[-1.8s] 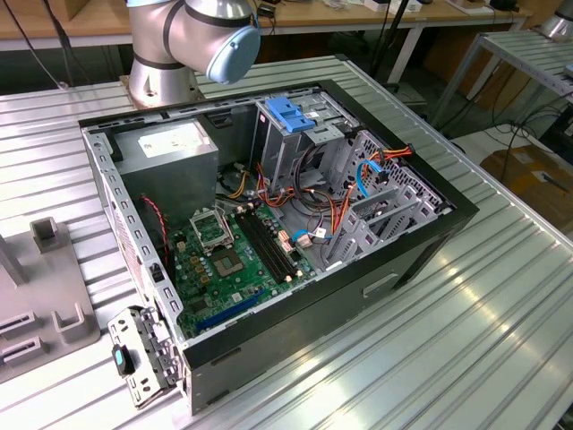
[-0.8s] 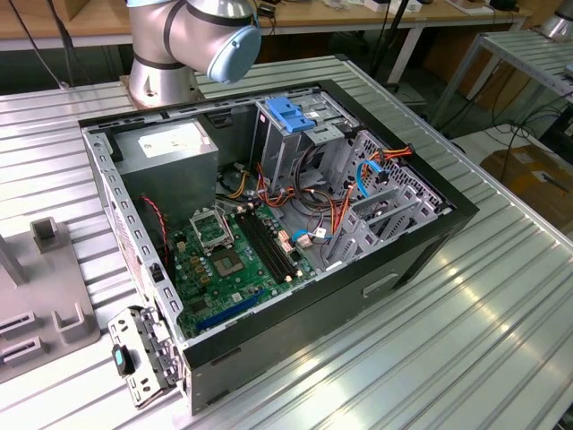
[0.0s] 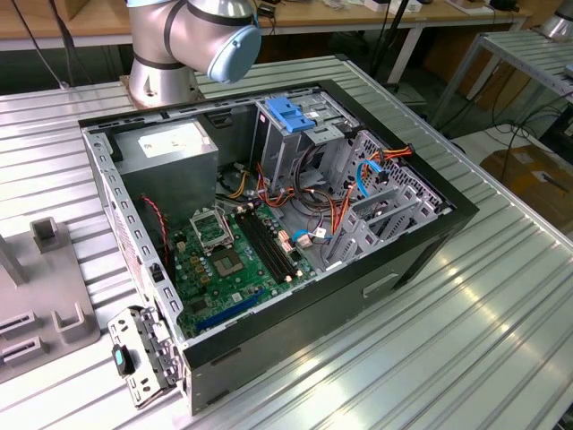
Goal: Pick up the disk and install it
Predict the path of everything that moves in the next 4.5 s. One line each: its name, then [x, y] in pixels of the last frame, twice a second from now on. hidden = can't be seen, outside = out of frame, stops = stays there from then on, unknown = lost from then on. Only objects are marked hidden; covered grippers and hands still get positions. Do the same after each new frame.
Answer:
hard disk in blue caddy: hidden hidden [2, 131] [3, 127] [5, 122] [7, 116] [8, 111] [10, 107] [12, 102] [13, 97]

